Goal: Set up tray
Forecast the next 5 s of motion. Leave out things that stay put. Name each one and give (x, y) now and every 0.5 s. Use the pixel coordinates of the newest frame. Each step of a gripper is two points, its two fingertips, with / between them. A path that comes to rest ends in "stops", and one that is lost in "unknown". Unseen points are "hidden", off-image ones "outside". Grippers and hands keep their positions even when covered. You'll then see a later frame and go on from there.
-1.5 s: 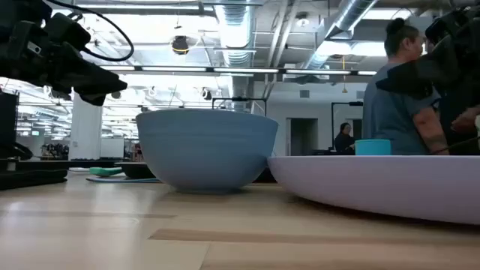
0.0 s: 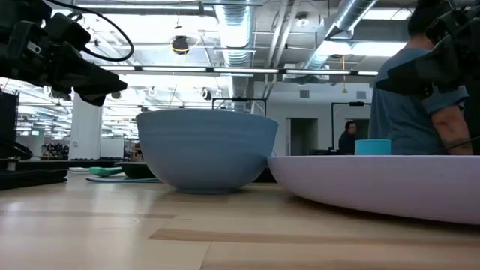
robot's right gripper: (386, 79)/(376, 88) (386, 79)/(376, 88) (374, 65)/(372, 81) (386, 32)/(395, 48) outside/(380, 5) (373, 11)/(393, 2) (371, 27)/(388, 18) (325, 57)/(336, 46) (331, 95)/(345, 91) (362, 106)/(380, 102) (344, 107)/(361, 106)

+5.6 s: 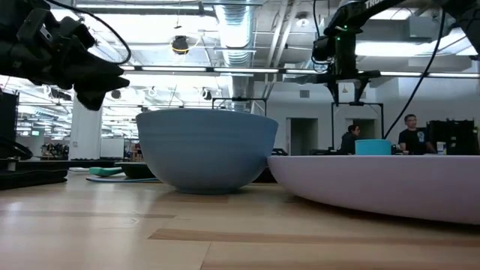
robot's right gripper: (339, 106)/(356, 105) (342, 106)/(359, 104) (348, 105)/(366, 101) (352, 107)/(371, 105) (350, 107)/(369, 106) (362, 114)/(381, 111) (362, 116)/(380, 113) (362, 122)/(379, 120) (359, 126)/(377, 124) (370, 131)/(388, 126) (372, 133)/(387, 128)

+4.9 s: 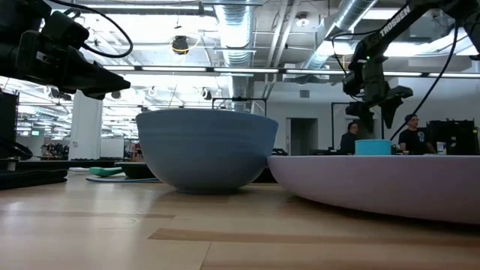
turquoise cup: (373, 157) (373, 157) (373, 157) (373, 157) (373, 157) (373, 157) (367, 157) (367, 157) (365, 157) (361, 153) (342, 144)
robot's right gripper: (372, 132)/(388, 128) (375, 135)/(390, 131) (381, 142)/(394, 138) (378, 146)/(392, 142) (379, 151)/(393, 147) (379, 151)/(393, 148) (384, 149)/(387, 149) (384, 150)/(387, 149) (382, 150)/(385, 149) (375, 145)/(378, 144) (357, 134)/(360, 134)

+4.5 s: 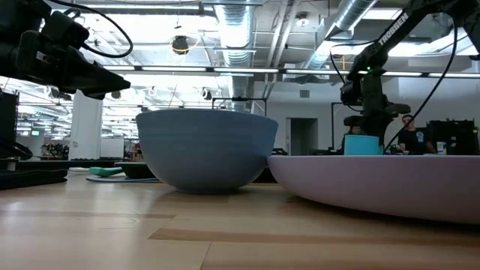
turquoise cup: (361, 153) (342, 144) (323, 136) (313, 132) (310, 132) (310, 132) (309, 134) (311, 142) (313, 149) (310, 153) (308, 154)
robot's right gripper: (375, 145)/(378, 144) (357, 134)/(360, 134) (335, 126)/(339, 126) (321, 123)/(325, 124) (314, 121)/(318, 122) (306, 120)/(310, 121) (301, 122)/(304, 122) (305, 133)/(309, 133) (305, 147)/(308, 147) (301, 144)/(306, 144) (300, 143)/(309, 144)

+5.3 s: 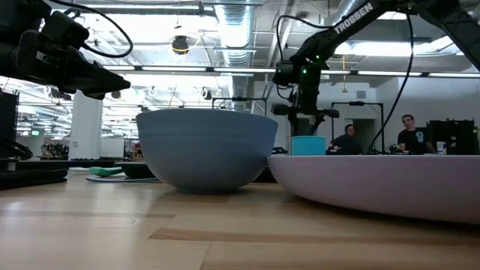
pink plate: (405, 187) (405, 187) (405, 187) (405, 187) (405, 187) (405, 187) (405, 187) (405, 187) (406, 186) (410, 186) (437, 185)
robot's right gripper: (295, 138)/(306, 139) (284, 107)/(292, 107) (260, 91)/(263, 91) (278, 74)/(282, 76) (296, 69)/(298, 72) (364, 93)/(364, 95) (412, 100)/(415, 103) (451, 143)/(454, 144) (470, 174)/(465, 171) outside/(478, 181) outside

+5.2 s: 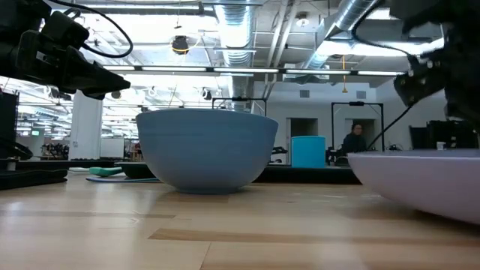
pink plate: (455, 184) (409, 133) (339, 99) (306, 104) (300, 132) (295, 154) (295, 157) (292, 163) stops
robot's right gripper: outside (453, 121)/(453, 121) (375, 107)/(375, 107) (343, 126)/(343, 126) (333, 146)/(333, 146) (336, 158)/(336, 158) (336, 158)/(337, 159) (334, 157)/(339, 159) (331, 140)/(334, 143) (299, 77)/(302, 83) (267, 99)/(270, 105)

